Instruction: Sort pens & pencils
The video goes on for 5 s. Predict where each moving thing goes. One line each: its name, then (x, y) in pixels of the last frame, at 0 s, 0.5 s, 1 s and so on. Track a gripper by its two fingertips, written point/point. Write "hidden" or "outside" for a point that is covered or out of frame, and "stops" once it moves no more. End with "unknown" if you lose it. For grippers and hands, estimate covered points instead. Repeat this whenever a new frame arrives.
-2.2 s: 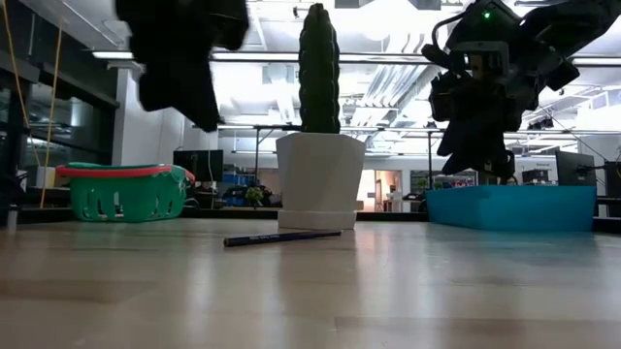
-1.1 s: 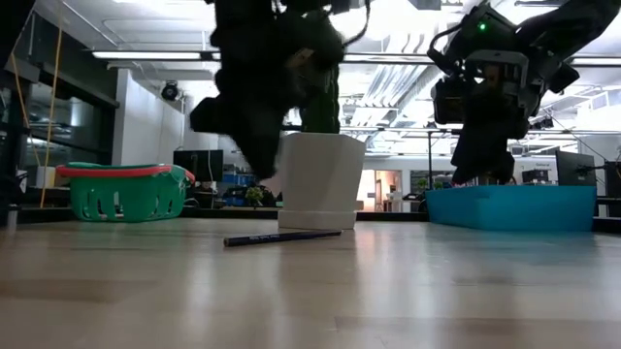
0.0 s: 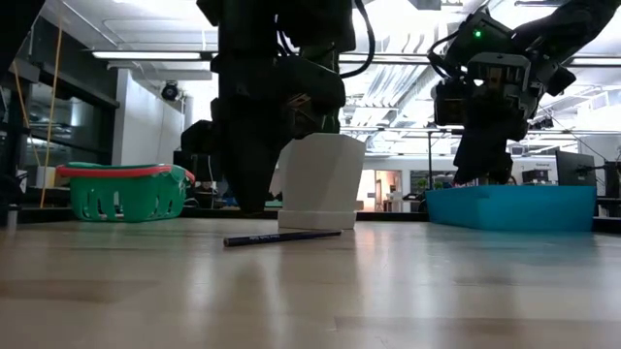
robot's left gripper: (251, 212)/(255, 211) (251, 212)/(256, 211) (256, 195)/(261, 194) (264, 202)/(269, 202) (264, 220)/(269, 220) (260, 226)/(265, 226) (256, 225)/(261, 226) (256, 225)/(261, 226) (256, 225)/(261, 225) (265, 225)/(270, 225) (269, 225)/(275, 225)

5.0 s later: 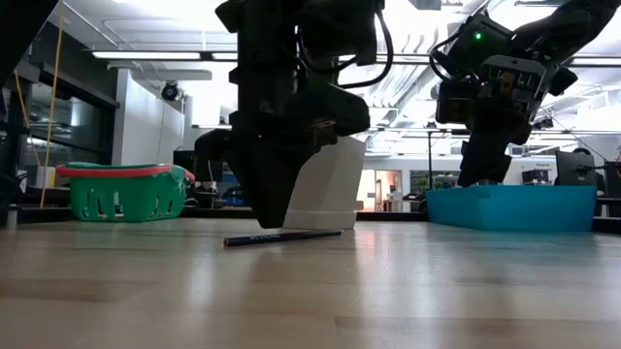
dark blue pencil: (282, 238) (282, 238) (282, 238) (282, 238) (282, 238) (281, 238) (279, 238) (277, 232) (270, 217) (260, 200) (242, 177)
robot's left gripper: (269, 225)/(275, 225) (259, 224)/(273, 225) (249, 233)/(260, 234) (253, 241)/(265, 242) (254, 242)/(256, 242) (251, 243)/(253, 243) (250, 243)/(252, 243) (251, 243)/(253, 243) (245, 236)/(246, 237) (233, 201)/(235, 202) (209, 174)/(210, 174)

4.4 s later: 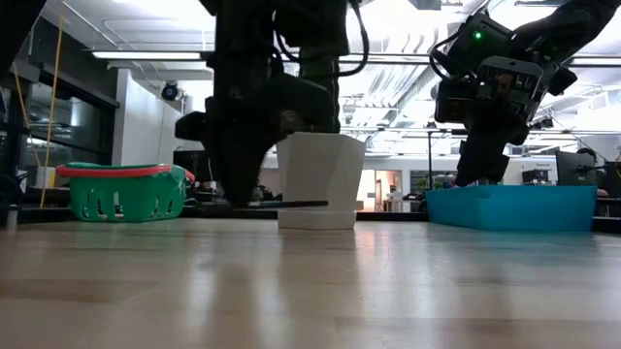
dark blue pencil: (264, 205) (246, 182) (225, 160) (219, 138) (211, 117) (201, 117) (190, 123) (178, 129) (158, 134) (142, 139) hidden
robot's left gripper: (238, 205)/(240, 205) (213, 180)/(214, 180) (193, 156)/(194, 156) (186, 134)/(187, 134) (186, 110)/(187, 110) (181, 110)/(182, 110) (161, 117)/(162, 117) (159, 123)/(159, 123) (128, 133)/(129, 134) (122, 137)/(124, 137) (123, 139)/(125, 139)
robot's right gripper: (460, 173)/(458, 185) (458, 172)/(457, 185) (454, 170)/(453, 182) (454, 167)/(452, 180) (453, 165)/(452, 178) (452, 164)/(451, 177) (448, 168)/(448, 181) (443, 167)/(444, 180) (435, 161)/(437, 175) stops

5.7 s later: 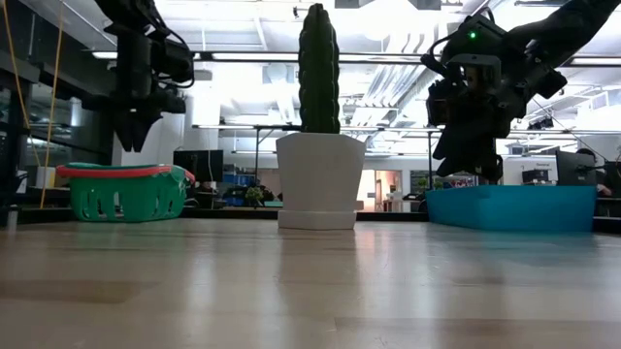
robot's left gripper: (128, 149)/(134, 150) (141, 143)/(151, 140) (203, 31)/(206, 22) outside outside outside outside outside outside (130, 5)/(113, 0) (115, 39)/(91, 38)
robot's right gripper: (435, 161)/(438, 175) (414, 119)/(415, 136) outside outside outside/(444, 11) (447, 1)/(448, 19) (451, 9)/(452, 27) (455, 22)/(457, 39) (456, 28)/(459, 45) (458, 35)/(462, 51) (460, 39)/(463, 54)

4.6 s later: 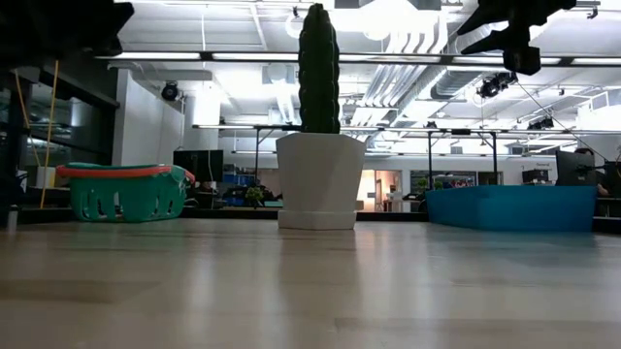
robot's left gripper: (130, 7)/(114, 4) (112, 43)/(86, 42) stops
robot's right gripper: (458, 36)/(462, 52) (460, 39)/(463, 55) outside/(452, 1) outside outside outside (484, 22)/(483, 34) (476, 48)/(477, 57) (475, 53)/(475, 62) (476, 57)/(474, 65) (484, 73)/(477, 80)

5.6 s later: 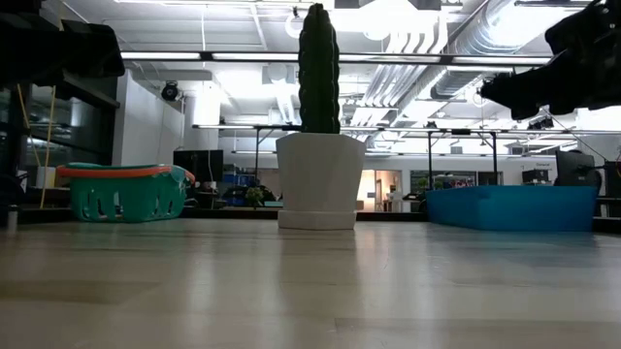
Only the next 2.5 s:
robot's right gripper: (491, 90)/(481, 95) (489, 110)/(480, 116) stops

